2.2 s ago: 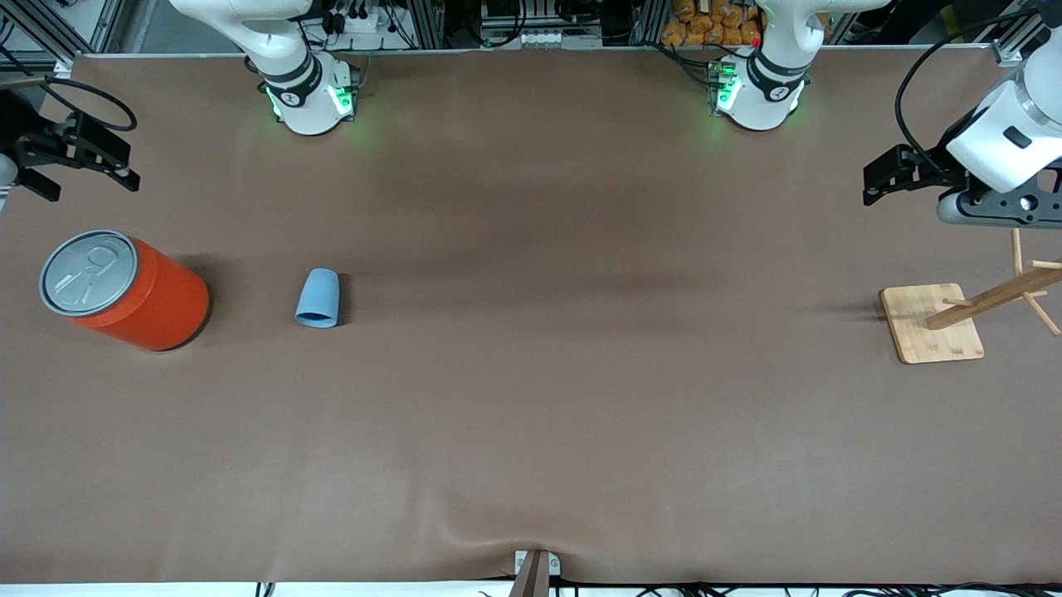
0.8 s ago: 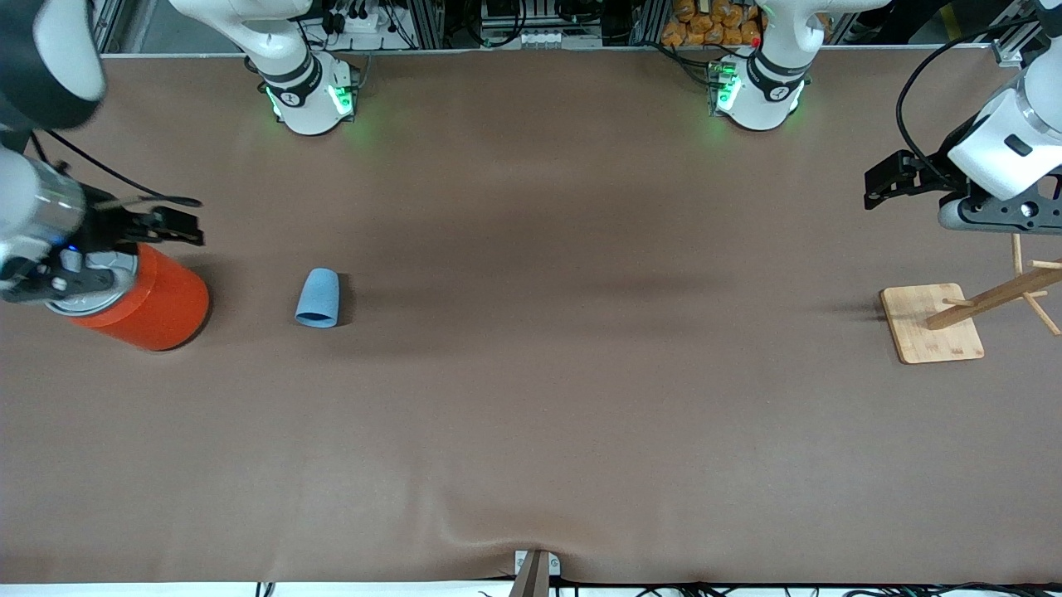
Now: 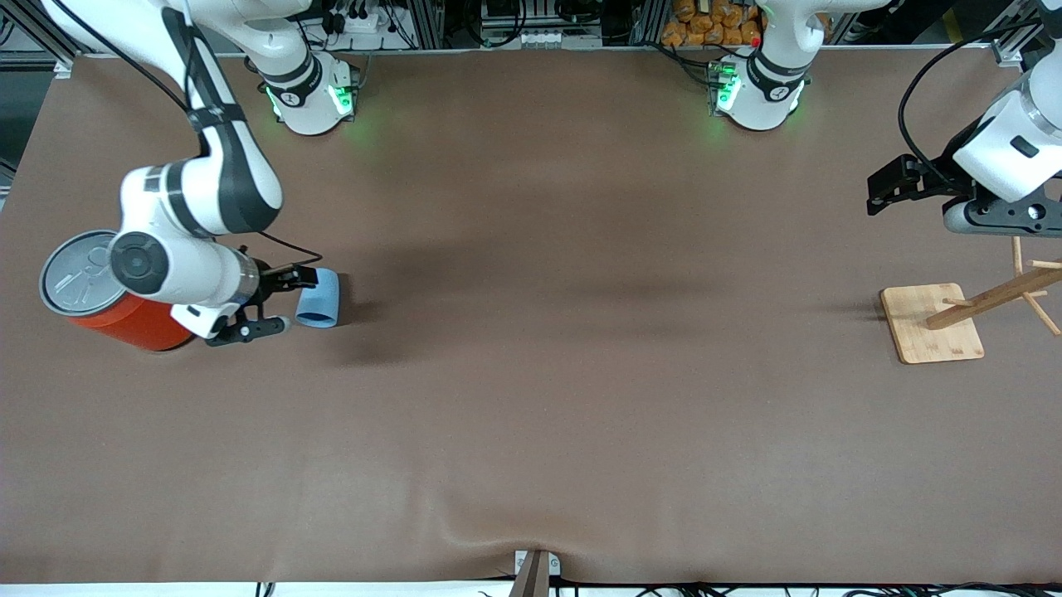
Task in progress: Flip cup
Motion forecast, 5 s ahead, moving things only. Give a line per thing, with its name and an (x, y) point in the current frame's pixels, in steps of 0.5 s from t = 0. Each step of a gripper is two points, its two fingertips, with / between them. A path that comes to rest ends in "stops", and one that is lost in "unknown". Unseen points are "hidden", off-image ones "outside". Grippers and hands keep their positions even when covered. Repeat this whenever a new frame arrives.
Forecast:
blue cup: (319, 297) (319, 297) (327, 301) (399, 318) (498, 312) (568, 286) stops
robot's right gripper: (264, 294)/(310, 283) (289, 298)/(330, 289) (301, 299)/(334, 292) (360, 320)/(395, 303) (495, 328)/(514, 295) (565, 301)/(569, 268) (568, 294)/(570, 264) (567, 295)/(570, 265) (568, 298)/(573, 262) (565, 286)/(571, 249) (509, 328)/(534, 286)

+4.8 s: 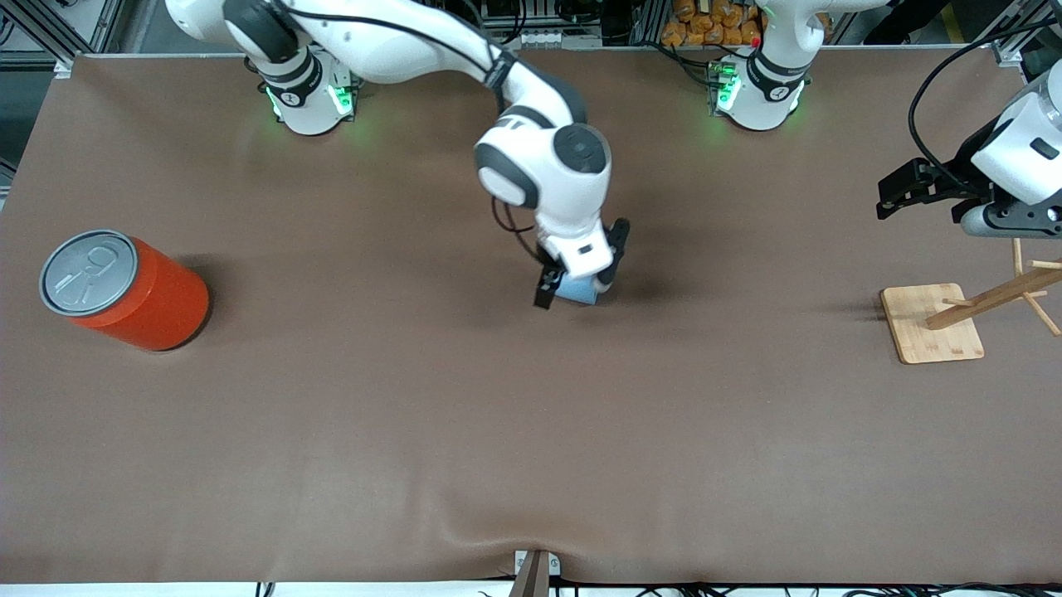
blue cup: (573, 284) (573, 284) (573, 284) (573, 284) (573, 284) (573, 284) (580, 286) (651, 304) (765, 336) (786, 363) (778, 364)
robot's left gripper: (881, 214)/(950, 217) (835, 259)/(895, 266) (781, 272)/(831, 277) (645, 283)/(681, 283) (579, 293)/(613, 289) (558, 288)/(589, 282) (564, 288)/(573, 285) (629, 317)/(632, 316) (767, 351)/(770, 349) (771, 377)/(775, 376) (774, 386)/(799, 378)
robot's right gripper: (543, 306)/(559, 265) (378, 384)/(424, 345) (191, 396)/(254, 366) (97, 281)/(166, 274) (62, 213)/(125, 217) (64, 199)/(126, 206) (38, 177)/(106, 184) (42, 174)/(109, 181) stops

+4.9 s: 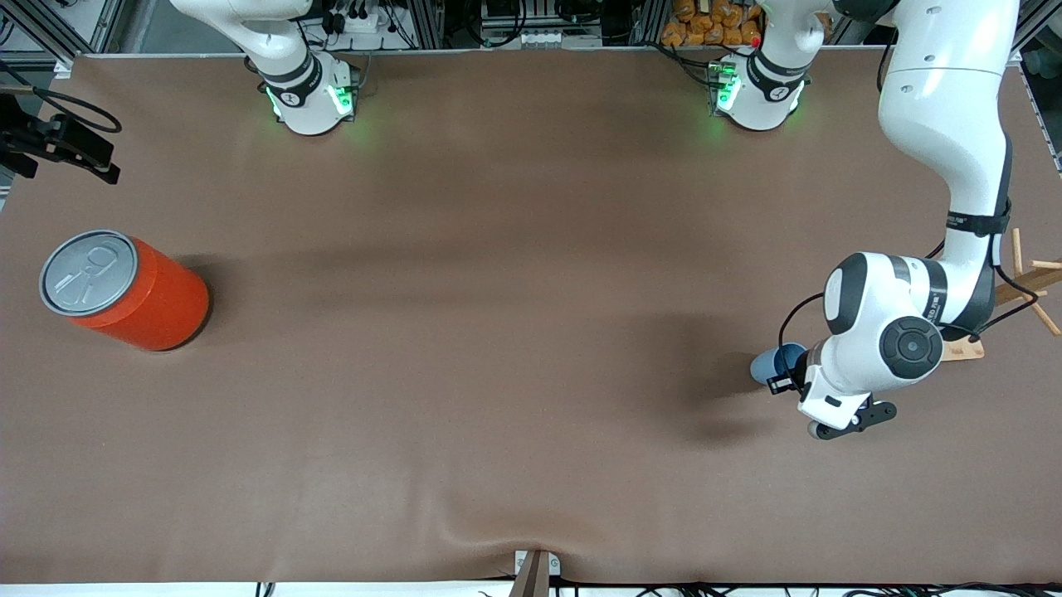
robot's left gripper: (774, 385)/(795, 378) (796, 375)/(847, 358) (854, 305)/(914, 296) (903, 222)/(974, 225) (914, 190)/(983, 196) (901, 182)/(975, 188) (903, 180)/(980, 184) (909, 181)/(985, 184) (883, 198)/(952, 201) (900, 202)/(969, 201) (913, 202)/(984, 203)

